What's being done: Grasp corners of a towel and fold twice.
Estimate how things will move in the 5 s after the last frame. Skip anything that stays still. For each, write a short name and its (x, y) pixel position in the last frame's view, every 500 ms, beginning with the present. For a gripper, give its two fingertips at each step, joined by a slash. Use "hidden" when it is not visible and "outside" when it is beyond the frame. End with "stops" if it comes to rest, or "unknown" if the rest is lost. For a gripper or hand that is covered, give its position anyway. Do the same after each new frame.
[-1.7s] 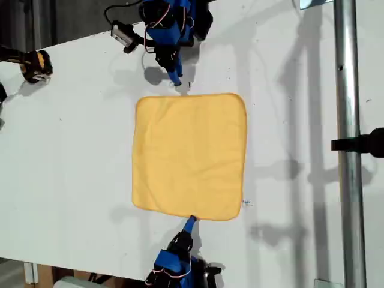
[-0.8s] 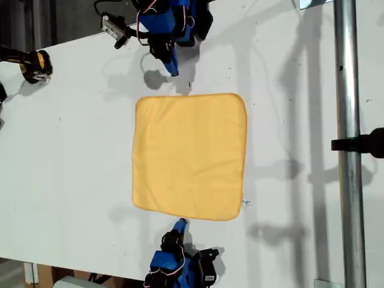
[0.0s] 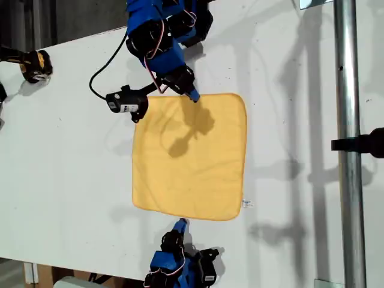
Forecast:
robot's left gripper: (183, 218)/(183, 219) (183, 218)/(183, 219) (183, 218)/(183, 219) (183, 218)/(183, 219) (183, 218)/(183, 219) (183, 218)/(183, 219) (183, 218)/(183, 219) (183, 217)/(183, 218) (182, 217)/(182, 217) (201, 209)/(201, 209) (210, 211)/(210, 212)
robot's right gripper: (191, 98)/(191, 98) (204, 96)/(205, 97) (206, 96)/(224, 104) (211, 93)/(230, 106) (223, 95)/(241, 107) (223, 96)/(240, 107) (225, 99)/(233, 104) (225, 100)/(225, 100) stops

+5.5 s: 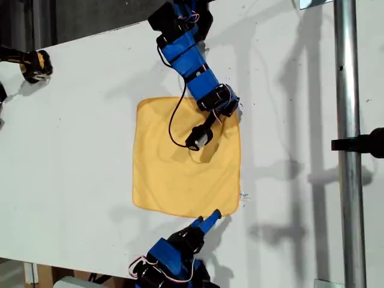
yellow towel: (187, 156) (187, 156) (187, 156) (187, 156) (186, 156) (188, 155) (194, 155) (199, 155) (191, 154) (178, 153) (159, 152)
robot's left gripper: (207, 218)/(194, 221) (217, 213)/(203, 220) (221, 215)/(209, 223) (226, 211)/(216, 220) (228, 211)/(223, 216) (230, 208)/(229, 208) (231, 208)/(231, 208) (241, 213)/(240, 213) (224, 208)/(224, 209) (172, 203)/(172, 203) (141, 204)/(141, 204)
robot's right gripper: (225, 100)/(225, 101) (225, 101)/(225, 101) (225, 101)/(225, 101) (225, 100)/(225, 101) (225, 100)/(225, 100) (226, 100)/(226, 100) (226, 99)/(226, 100) (240, 103)/(240, 103) (217, 110)/(217, 110) (163, 106)/(163, 106) (130, 101)/(130, 101)

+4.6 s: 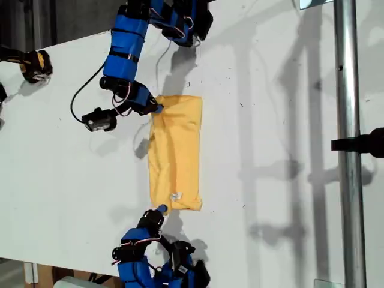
yellow towel: (175, 152) (155, 152) (155, 151) (157, 150) (162, 150) stops
robot's left gripper: (165, 203)/(165, 204) (137, 203)/(137, 203) (127, 200)/(127, 201) (149, 201)/(148, 201) (167, 199)/(167, 200) (173, 199)/(173, 200) (166, 208)/(163, 220) (165, 216)/(163, 223) (177, 213)/(176, 216) stops
robot's right gripper: (156, 105)/(156, 106) (124, 99)/(124, 99) (103, 92)/(103, 92) (139, 97)/(139, 97) (164, 92)/(164, 92) (171, 92)/(171, 92) (163, 82)/(172, 103) (158, 60)/(157, 83) (171, 64)/(167, 84) (163, 78)/(158, 96) (166, 87)/(163, 106)

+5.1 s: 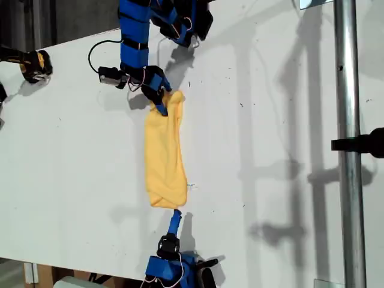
yellow towel: (165, 151) (165, 154) (168, 145) (174, 126) (177, 124) (176, 130) (174, 138) (173, 142) (172, 143) stops
robot's left gripper: (178, 213)/(178, 216) (179, 214)/(178, 217) (181, 215)/(180, 218) (181, 215)/(180, 218) (181, 215)/(181, 218) (181, 215)/(181, 218) (183, 215)/(182, 218) (184, 215)/(183, 218) (185, 214)/(184, 217) (188, 213)/(188, 215) (189, 218)/(190, 220)
robot's right gripper: (167, 91)/(164, 109) (167, 109)/(167, 122) (168, 95)/(168, 95) (176, 67)/(177, 67) (176, 76)/(176, 77) (160, 115)/(160, 116) (161, 138)/(161, 138) (155, 150)/(156, 160) (135, 129)/(134, 137) (170, 81)/(170, 81) (180, 73)/(177, 77)

